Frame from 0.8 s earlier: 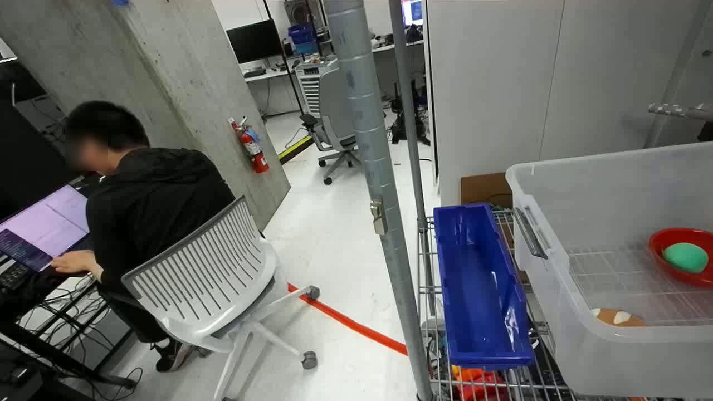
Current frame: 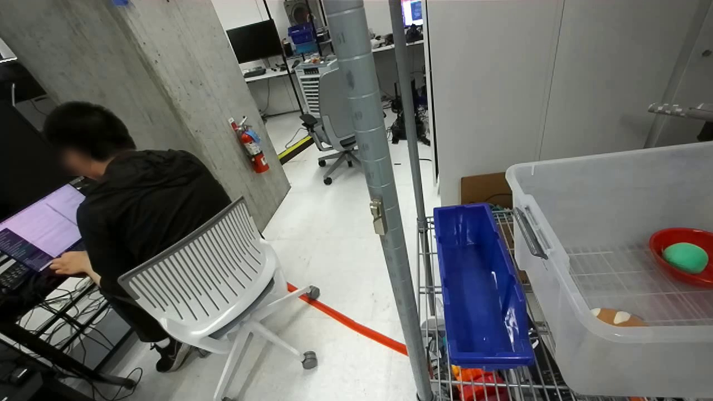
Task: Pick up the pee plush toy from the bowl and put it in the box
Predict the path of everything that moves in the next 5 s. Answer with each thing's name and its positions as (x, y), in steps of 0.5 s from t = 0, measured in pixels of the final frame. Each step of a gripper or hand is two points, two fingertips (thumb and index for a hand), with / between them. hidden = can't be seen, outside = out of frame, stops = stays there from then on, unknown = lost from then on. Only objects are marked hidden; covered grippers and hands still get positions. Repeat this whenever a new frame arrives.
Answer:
green pea plush toy: (685, 257) (685, 257) (685, 257) (685, 257) (685, 257) (685, 257) (685, 257) (684, 257) (680, 253) (668, 243) (629, 241)
black robot gripper: outside outside outside (667, 157)/(704, 140) (667, 170)/(706, 160) (655, 204)/(691, 205) (658, 222)/(695, 240) (666, 237)/(697, 261) (672, 244)/(687, 256) (662, 232)/(673, 241) (623, 229)/(633, 238)
human hand: (59, 258)/(49, 265) (60, 258)/(51, 265) outside (109, 275)/(120, 267) stops

